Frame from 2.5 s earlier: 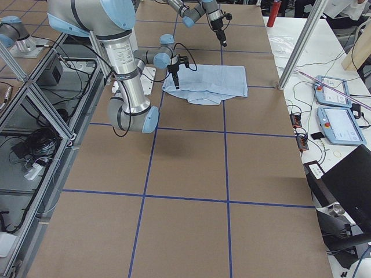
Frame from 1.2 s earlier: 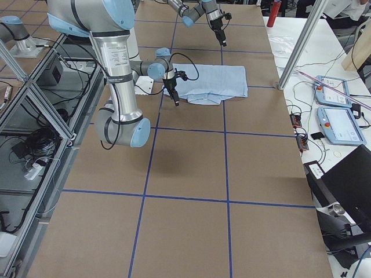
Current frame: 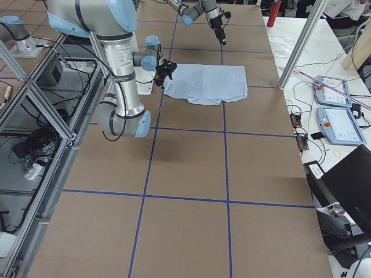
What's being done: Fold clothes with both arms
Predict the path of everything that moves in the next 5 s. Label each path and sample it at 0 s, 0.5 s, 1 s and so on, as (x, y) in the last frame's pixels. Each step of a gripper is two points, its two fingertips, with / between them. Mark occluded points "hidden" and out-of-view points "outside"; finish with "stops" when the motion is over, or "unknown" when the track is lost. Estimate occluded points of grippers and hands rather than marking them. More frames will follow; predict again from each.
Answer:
robot's left gripper: (222, 44)/(225, 45) (222, 44)/(225, 45) (223, 44)/(226, 45) (223, 44)/(226, 45) (223, 44)/(226, 45) (223, 44)/(226, 45) (223, 44)/(226, 45) (208, 52)/(211, 52) (182, 60)/(187, 62) (170, 64)/(175, 66) (166, 65)/(171, 67)
robot's right gripper: (171, 80)/(163, 89) (171, 81)/(161, 86) (175, 82)/(165, 86) (174, 84)/(164, 89) (172, 85)/(162, 90) (168, 88)/(166, 88) stops

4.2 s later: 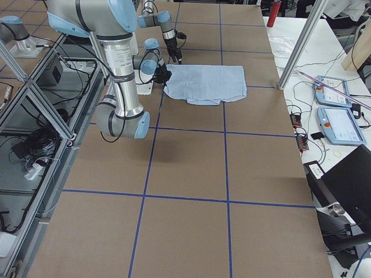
light blue shirt: (206, 83) (206, 83) (206, 83) (206, 82) (205, 81) (210, 81) (215, 81) (220, 82) (223, 83) stops
robot's left gripper: (175, 63)/(180, 64) (168, 64)/(173, 67) (166, 66)/(170, 67) (168, 64)/(168, 64) (169, 51)/(169, 51) (190, 49)/(190, 49) (215, 52)/(215, 52) (233, 59)/(233, 59) (238, 62)/(238, 62) (239, 60)/(242, 61) (238, 57)/(243, 59)
robot's right gripper: (166, 86)/(166, 86) (166, 86)/(166, 86) (166, 87)/(165, 87) (166, 86)/(166, 86) (173, 77)/(173, 77) (192, 71)/(192, 71) (216, 73)/(216, 73) (233, 82)/(233, 82) (239, 84)/(239, 84) (246, 85)/(240, 90) (252, 82)/(242, 90)

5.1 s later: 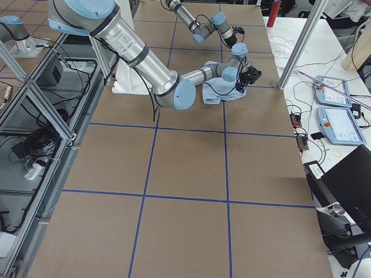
robot's left gripper: (238, 55)/(242, 58) (237, 37)/(237, 41) (235, 11)/(231, 16) outside/(225, 2) outside outside outside/(222, 1) stops
robot's right gripper: (253, 84)/(243, 93) (253, 107)/(246, 118) (247, 137)/(245, 153) (239, 156)/(241, 176) (236, 157)/(239, 177) (229, 162)/(232, 182) (227, 161)/(230, 181) (216, 157)/(219, 176) (216, 154)/(219, 173) (216, 149)/(220, 168) (217, 148)/(221, 166)

